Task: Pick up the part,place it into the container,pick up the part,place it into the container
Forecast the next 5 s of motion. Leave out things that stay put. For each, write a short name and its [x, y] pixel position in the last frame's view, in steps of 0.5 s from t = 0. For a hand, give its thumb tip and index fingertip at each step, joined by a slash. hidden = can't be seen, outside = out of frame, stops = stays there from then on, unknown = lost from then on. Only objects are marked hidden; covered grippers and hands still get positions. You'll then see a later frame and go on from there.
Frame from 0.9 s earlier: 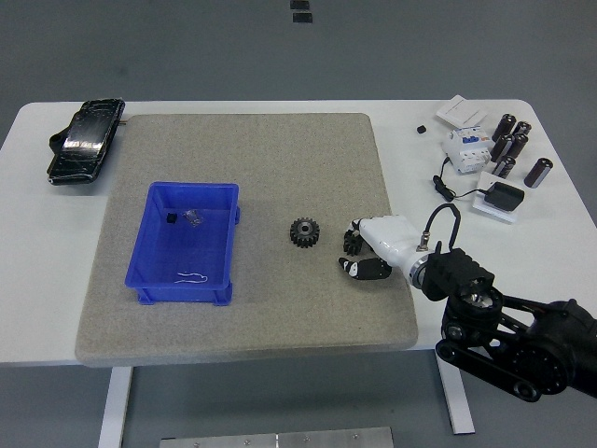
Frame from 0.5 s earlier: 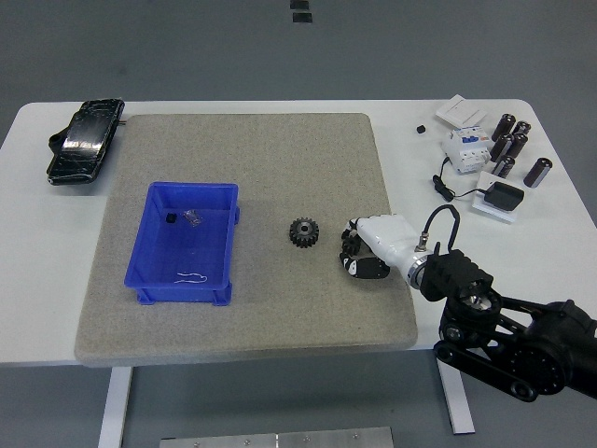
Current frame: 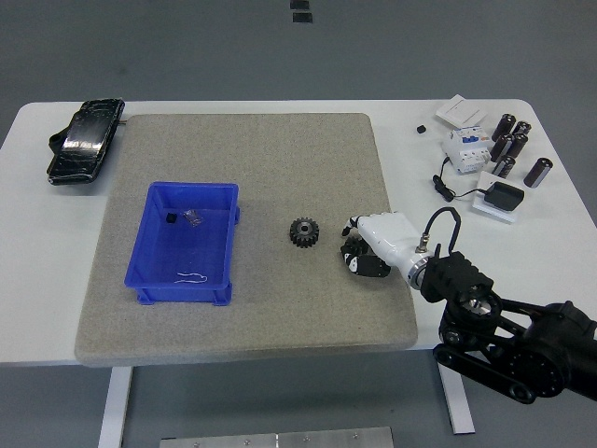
small black gear: [354, 247] [348, 245] [294, 220] [238, 220] [201, 251] hidden [214, 281] stops
white wire tie: [191, 278] [191, 278] [191, 278] [191, 278] [191, 278] hidden [257, 267] stops
white and black robot hand: [343, 250]/[343, 233] [340, 252]/[339, 231] [286, 233]/[283, 204] [232, 235]/[229, 206] [196, 264]/[192, 234] [193, 273]/[185, 226] [214, 195]/[218, 146] [292, 237]/[292, 197] [295, 249]/[297, 211] [297, 251]/[299, 217] [296, 251]/[299, 217]

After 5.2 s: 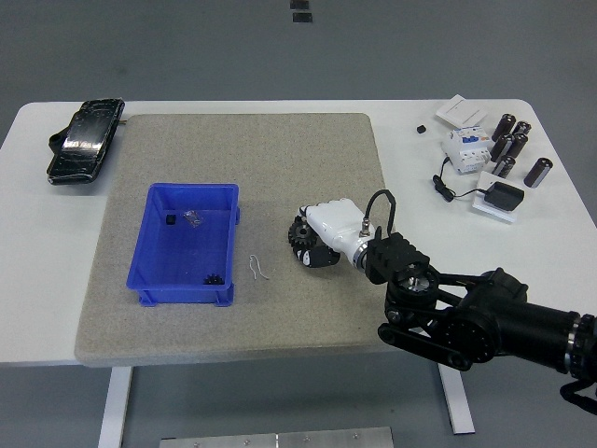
large black gear: [302, 234] [255, 206] [171, 228] [189, 245] [189, 242] [209, 245] [219, 240] stops
white and black robot hand: [296, 251]/[298, 217] [250, 227]/[249, 189] [173, 254]/[158, 207] [193, 267]/[178, 223] [189, 262]/[174, 217] [192, 250]/[180, 194] [226, 191]/[238, 133] [338, 149]/[353, 115] [413, 153]/[421, 120] [440, 164]/[435, 127] [446, 168]/[437, 132]

